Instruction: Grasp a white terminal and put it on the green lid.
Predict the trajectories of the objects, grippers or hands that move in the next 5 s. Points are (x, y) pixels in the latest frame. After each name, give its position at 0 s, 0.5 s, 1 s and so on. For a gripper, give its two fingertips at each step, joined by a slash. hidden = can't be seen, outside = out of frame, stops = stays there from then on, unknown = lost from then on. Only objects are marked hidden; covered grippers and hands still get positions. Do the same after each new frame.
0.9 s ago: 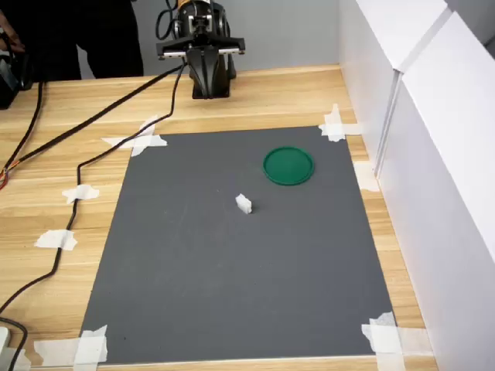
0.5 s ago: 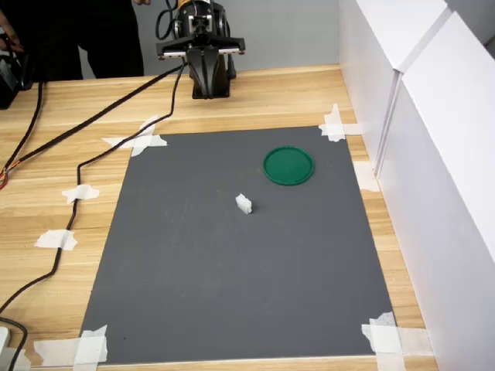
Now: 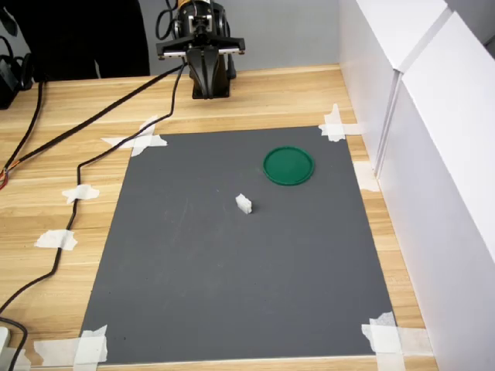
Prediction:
white terminal block: (244, 203) (244, 203) (244, 203) (244, 203) (244, 203) (244, 203) (244, 203) (244, 203) (244, 203) (244, 203) (252, 191)
gripper: (210, 99)/(210, 99) (209, 98)/(209, 98) (209, 97)/(209, 97) (203, 81)/(203, 81) (197, 96)/(195, 97) (223, 128)/(180, 139) (263, 156)/(215, 172) (263, 180)/(219, 195) (265, 193)/(222, 208) (254, 199)/(235, 206) (255, 189)/(248, 192)

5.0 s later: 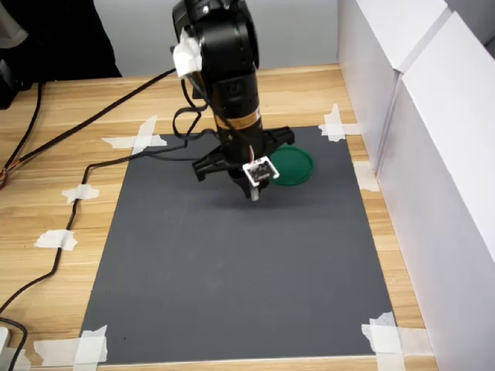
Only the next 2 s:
white terminal block: (252, 191) (270, 175) (288, 158) stops
gripper: (255, 189)/(248, 192) (286, 148)/(282, 152) (293, 150)/(281, 160) (303, 136)/(272, 157) (187, 94)/(187, 94)

